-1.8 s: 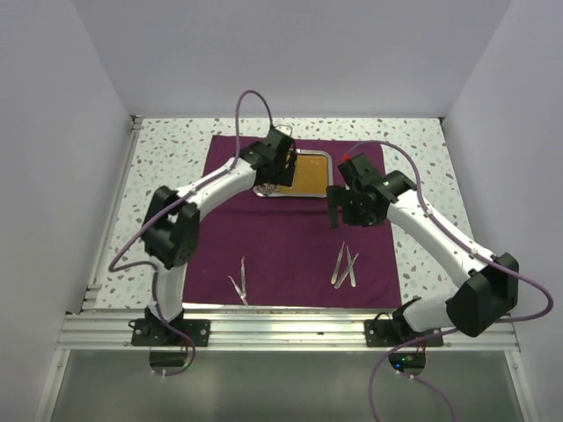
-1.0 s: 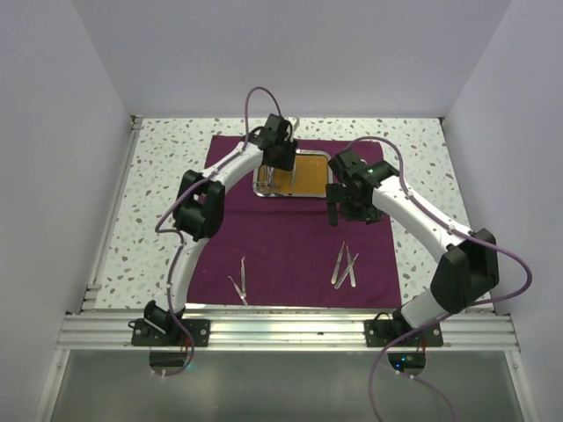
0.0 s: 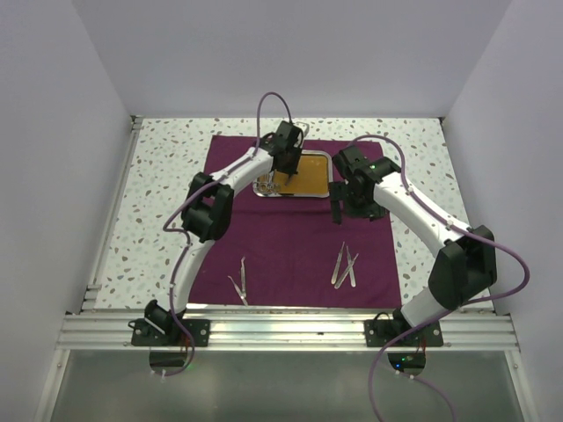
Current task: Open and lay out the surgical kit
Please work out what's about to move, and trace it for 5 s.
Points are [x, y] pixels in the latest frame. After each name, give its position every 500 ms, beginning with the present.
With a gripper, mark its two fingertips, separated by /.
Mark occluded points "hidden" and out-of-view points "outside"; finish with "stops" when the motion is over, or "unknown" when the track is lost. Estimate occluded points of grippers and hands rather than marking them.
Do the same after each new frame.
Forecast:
straight steel tweezers: [291, 171] [290, 170] [263, 206] [243, 258] [239, 274] stops
ring-handled steel forceps: [266, 178] [266, 178] hidden [266, 178] [266, 178] [266, 178] [266, 178] [265, 178] [263, 179] [264, 178] [275, 185]
robot's left gripper: [293, 172]/[293, 172] [291, 169]/[291, 169] [264, 200]/[264, 200] [237, 263]/[237, 263] [228, 261]/[249, 262] [247, 169]/[267, 172] [261, 158]/[271, 159] [263, 171]/[270, 172] [267, 172]/[267, 172] [268, 162]/[268, 162] [272, 161]/[272, 161]
robot's right gripper: [341, 222]/[370, 219] [341, 221]/[370, 218] [334, 205]/[362, 204] [329, 213]/[356, 213] [326, 203]/[353, 203] [332, 203]/[361, 203] [339, 209]/[368, 209] stops

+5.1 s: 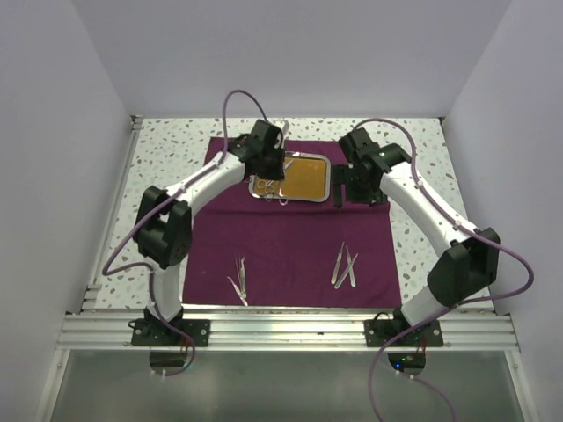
ring-handled steel forceps: [278, 187] [294, 243] [301, 272] [301, 272] [301, 272] [300, 270] [300, 268] [302, 263] stops
robot's left gripper: [283, 177]/[283, 177] [297, 233]/[297, 233] [302, 259]/[304, 259] [296, 216]/[316, 215] [237, 162]/[249, 160] [231, 161]/[242, 158] [228, 151]/[238, 148] [224, 152]/[234, 149] [233, 154]/[243, 152] [239, 167]/[249, 165] [246, 167]/[251, 165]
robot's right gripper: [340, 206]/[369, 204] [339, 202]/[368, 204] [345, 217]/[373, 219] [340, 188]/[368, 191] [359, 170]/[373, 174] [355, 164]/[369, 168] [354, 154]/[368, 159] [346, 144]/[364, 153] [355, 119]/[375, 131] [356, 144]/[377, 155] [359, 142]/[380, 153]

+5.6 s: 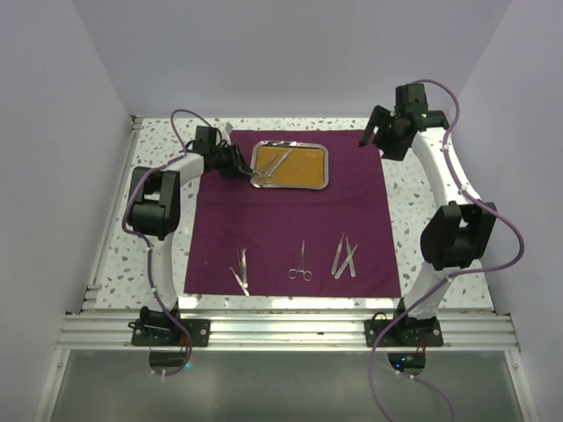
ring-handled steel forceps: [264, 168] [265, 167] [265, 165] [258, 160] [258, 163] [282, 195] [296, 246] [283, 268] [288, 268] stops
robot's left gripper: [246, 174]/[251, 172] [251, 172]/[252, 172] [250, 169]/[250, 169] [243, 161]/[243, 161] [241, 141]/[241, 141] [281, 195]/[281, 195] [294, 252]/[294, 252] [282, 270]/[282, 270] [293, 269]/[293, 269] [291, 269]/[306, 258] [274, 201]/[300, 192]
robot's right gripper: [361, 145]/[382, 156] [362, 147]/[384, 157] [362, 148]/[384, 158] [361, 148]/[383, 158] [358, 147]/[379, 158] [367, 158]/[388, 173] [357, 184]/[378, 199] [355, 190]/[378, 203] [352, 197]/[375, 209] [351, 198]/[375, 210] [353, 189]/[377, 201]

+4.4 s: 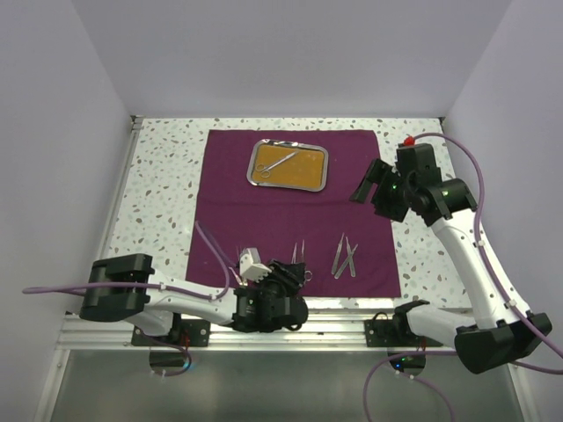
robot's left gripper: [295, 267]/[302, 261] [297, 234]/[320, 223] [254, 137]/[278, 141] [285, 131]/[299, 140] [286, 148]/[298, 157] [284, 157]/[294, 164] [281, 154]/[292, 160] [283, 155]/[286, 157] [284, 157]/[284, 157] [284, 153]/[284, 153] [283, 138]/[283, 138]
robot's right gripper: [352, 198]/[375, 210] [352, 193]/[376, 205] [356, 186]/[380, 199] [362, 184]/[388, 196] [362, 188]/[389, 199] [363, 189]/[390, 200] [361, 190]/[388, 201] [361, 191]/[387, 201] [360, 194]/[387, 204] stops

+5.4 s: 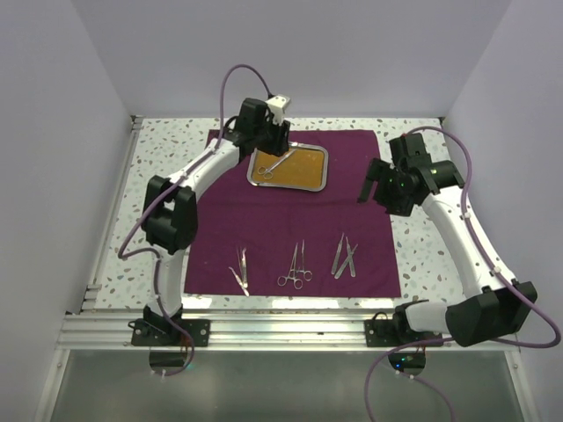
steel scissors: [276, 164] [276, 164] [276, 164] [276, 165] [277, 165] [277, 159] [281, 172] [289, 227] [297, 263] stops
robot's left gripper: [276, 144]/[287, 148] [276, 157]/[285, 162] [277, 159]/[282, 162] [281, 162]/[281, 163] [281, 162]/[282, 162] [281, 160]/[282, 161] [277, 153]/[277, 153] [294, 233]/[295, 233] [295, 250]/[300, 251] [283, 227]/[314, 227] [200, 203]/[234, 199]
robot's right gripper: [360, 200]/[386, 210] [361, 201]/[387, 211] [359, 200]/[385, 210] [358, 198]/[384, 208] [358, 198]/[384, 208] [359, 196]/[385, 207] [360, 200]/[386, 210] [355, 203]/[379, 215] [359, 208]/[384, 219] [356, 211]/[385, 220] [378, 210]/[410, 215]

